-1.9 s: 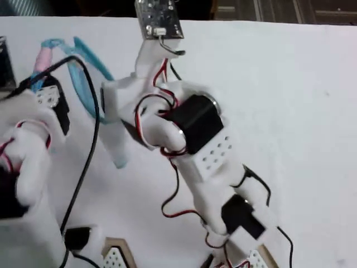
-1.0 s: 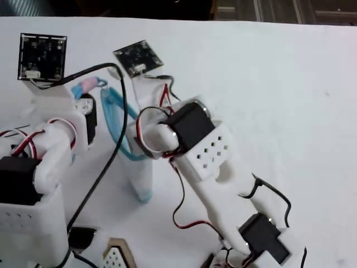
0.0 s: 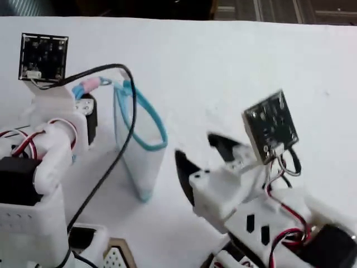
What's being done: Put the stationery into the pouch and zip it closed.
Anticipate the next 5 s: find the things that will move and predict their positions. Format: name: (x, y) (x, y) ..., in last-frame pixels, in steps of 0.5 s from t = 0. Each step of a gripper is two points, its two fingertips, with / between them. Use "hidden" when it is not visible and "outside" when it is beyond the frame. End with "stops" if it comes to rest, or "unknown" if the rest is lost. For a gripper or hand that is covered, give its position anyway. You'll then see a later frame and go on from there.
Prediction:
blue-trimmed mesh zipper pouch: (141, 140) (141, 140) (140, 140) (138, 140) (131, 141) (133, 141) (135, 141) (136, 141) (135, 141) (134, 141) (128, 142)
right gripper: (177, 150)/(209, 134) (151, 165)/(197, 143) (141, 153)/(182, 133) (130, 142)/(166, 122) (127, 136)/(146, 124) (126, 142)/(151, 126) (125, 147)/(157, 128) (124, 151)/(160, 129) (123, 151)/(158, 127) (122, 151)/(157, 125) (121, 152)/(140, 135)

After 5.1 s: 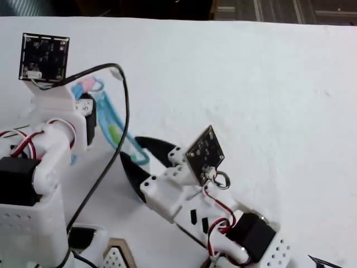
blue-trimmed mesh zipper pouch: (126, 143) (126, 143) (126, 142) (123, 141) (119, 136) (115, 129) (111, 124) (107, 122) (102, 123) stops
left gripper: (76, 99)/(83, 97) (76, 99)/(83, 97) (75, 98)/(82, 97) (94, 107)/(100, 106) (97, 104)/(104, 104) (95, 97)/(102, 97) (94, 90)/(101, 90) (97, 80)/(104, 79) (76, 87)/(84, 85) (31, 97)/(44, 92) (4, 99)/(17, 88)
right gripper: (121, 152)/(136, 137) (122, 152)/(141, 135) (128, 144)/(139, 136) (125, 128)/(133, 123) (114, 111)/(122, 105) (102, 93)/(110, 87) (91, 78)/(99, 72) (83, 76)/(91, 71) (73, 75)/(83, 70) (67, 73)/(77, 68) (69, 77)/(80, 73)

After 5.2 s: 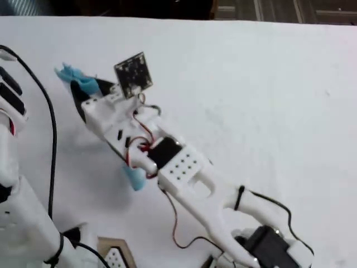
blue-trimmed mesh zipper pouch: (101, 124) (119, 128) (127, 138) (129, 142) (130, 141) (135, 140) (136, 140) (133, 138) stops
left gripper: (0, 98)/(10, 84) (31, 97)/(47, 86) (53, 96)/(73, 88) (79, 102)/(101, 98) (116, 111)/(141, 110) (135, 121)/(153, 123) (140, 122)/(151, 124) (129, 112)/(138, 112) (119, 105)/(134, 105) (118, 105)/(138, 105) (131, 110)/(144, 110)
right gripper: (73, 80)/(83, 76) (111, 95)/(121, 91) (125, 122)/(134, 117) (129, 132)/(138, 126) (130, 128)/(139, 123) (139, 125)/(148, 119) (141, 124)/(150, 119) (136, 119)/(145, 114) (133, 116)/(143, 112) stops

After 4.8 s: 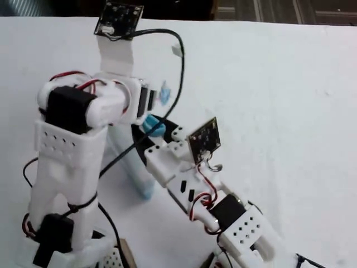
blue-trimmed mesh zipper pouch: (132, 137) (132, 137) (128, 137) (123, 138) (122, 128) (122, 127) (119, 126) (118, 126) (117, 126) (119, 127) (116, 128)
left gripper: (129, 110)/(146, 111) (133, 109)/(140, 110) (134, 114)/(141, 116) (126, 112)/(133, 114) (108, 111)/(117, 111) (99, 106)/(117, 105) (99, 101)/(119, 100) (100, 99)/(118, 97) (106, 98)/(113, 97) (109, 97)/(116, 97) (105, 101)/(112, 101)
right gripper: (133, 117)/(143, 112) (133, 117)/(143, 112) (129, 119)/(139, 114) (124, 117)/(133, 112) (115, 99)/(125, 94) (115, 100)/(125, 95) (112, 102)/(122, 97) (110, 103)/(120, 97) (109, 103)/(119, 98) (111, 103)/(121, 97) (107, 105)/(117, 99)

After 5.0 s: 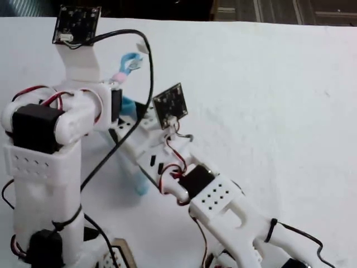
blue-trimmed mesh zipper pouch: (116, 128) (113, 124) (110, 119) (115, 120) (120, 120) (159, 127) (199, 132) (224, 140) (232, 143) stops
green and black highlighter: hidden hidden hidden hidden (119, 136) (151, 137) (187, 139) (210, 146) (218, 149) stops
left gripper: (105, 101)/(112, 101) (106, 99)/(113, 99) (109, 90)/(117, 89) (74, 81)/(89, 79) (38, 73)/(60, 68) (47, 89)/(60, 85) (66, 108)/(74, 106) (70, 126)/(76, 125) (76, 158)/(82, 157) (83, 160)/(89, 160) (83, 172)/(89, 172)
right gripper: (107, 105)/(117, 99) (103, 98)/(113, 92) (98, 89)/(108, 84) (104, 89)/(114, 84) (111, 88)/(120, 84) (153, 110)/(162, 107) (202, 122)/(211, 120) (257, 125)/(265, 123) (291, 139)/(299, 137) (272, 164)/(280, 162) (255, 181)/(262, 180)

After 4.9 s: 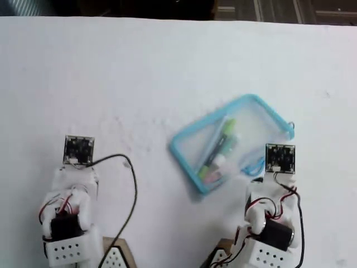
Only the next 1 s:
left gripper: (83, 170)/(89, 170) (84, 180)/(90, 180) (84, 182)/(90, 182)
right gripper: (256, 179)/(263, 178) (252, 188)/(259, 187) (251, 190)/(258, 189)

